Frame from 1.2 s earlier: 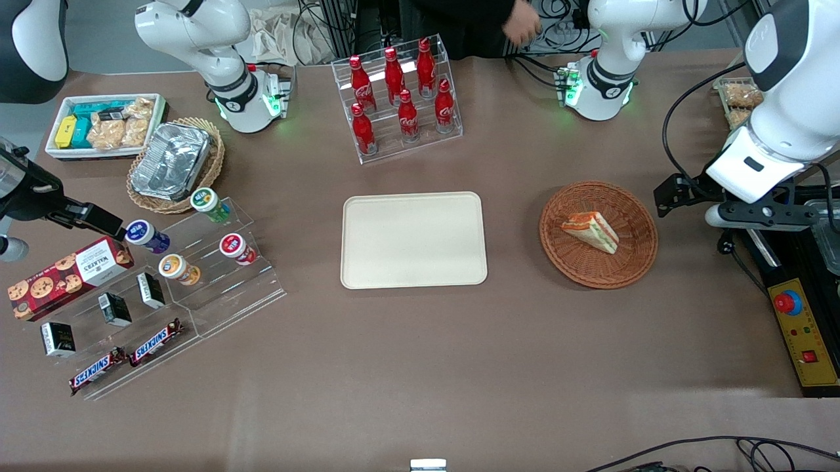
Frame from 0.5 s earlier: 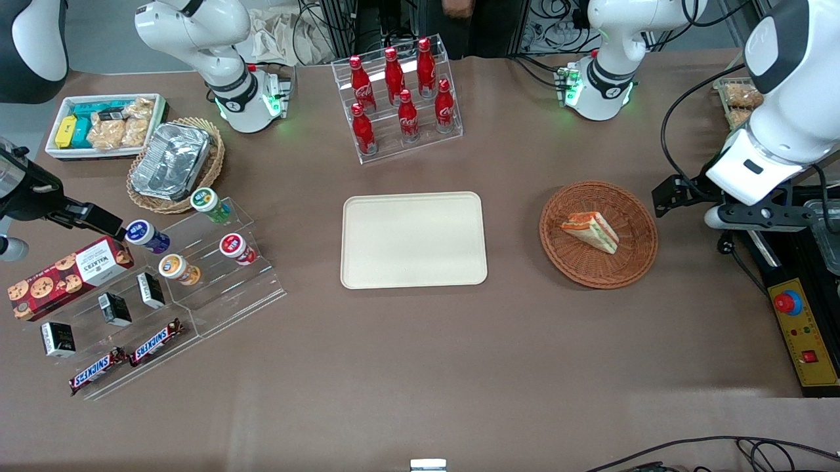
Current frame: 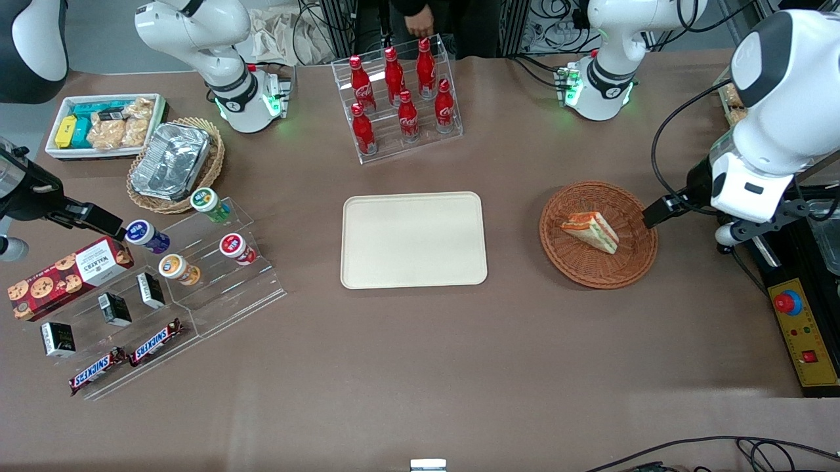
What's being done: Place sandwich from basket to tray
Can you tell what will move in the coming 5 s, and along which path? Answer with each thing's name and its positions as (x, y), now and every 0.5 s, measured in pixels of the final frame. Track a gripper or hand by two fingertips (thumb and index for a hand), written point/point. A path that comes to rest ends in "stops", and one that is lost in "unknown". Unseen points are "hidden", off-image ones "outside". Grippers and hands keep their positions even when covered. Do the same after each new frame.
wrapped triangular sandwich: (592, 231) (592, 231) (592, 231) (592, 231) (592, 231) (592, 231) (592, 231) (598, 232) (607, 221) (578, 208) (516, 205)
human hand: (432, 29)/(425, 38) (381, 39)/(374, 49) (377, 37)/(370, 47) (372, 35)/(366, 45) stops
gripper: (648, 225)/(688, 208) (624, 230)/(655, 203) (604, 229)/(630, 201) (595, 230)/(616, 203) (591, 233)/(611, 206) (587, 237)/(606, 211) (585, 238)/(599, 218) (590, 237)/(597, 228) (612, 214)/(618, 209) (575, 194)/(584, 192) (500, 183)/(509, 183)

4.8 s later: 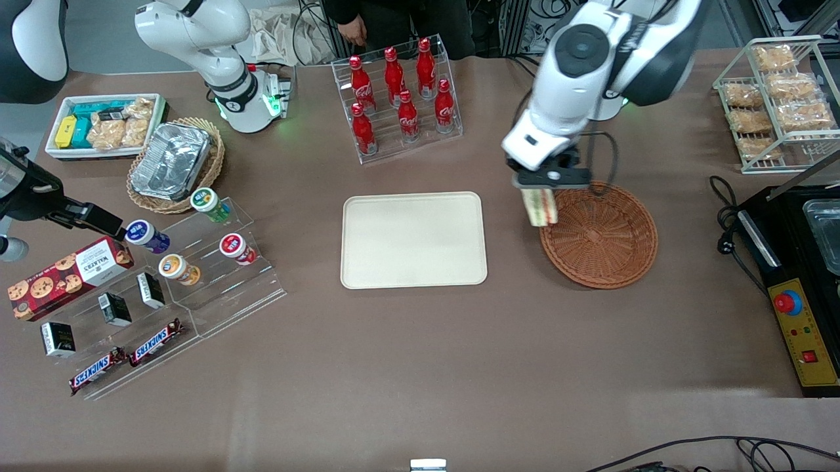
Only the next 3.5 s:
wrapped triangular sandwich: (538, 201) (477, 212) (465, 227) stops
gripper: (528, 179)/(537, 179) (464, 195)/(473, 196) (458, 218)/(466, 219) (462, 223)/(469, 225) (455, 223)/(476, 227) (481, 220)/(522, 222) (565, 226)/(613, 223) (618, 229)/(668, 225)

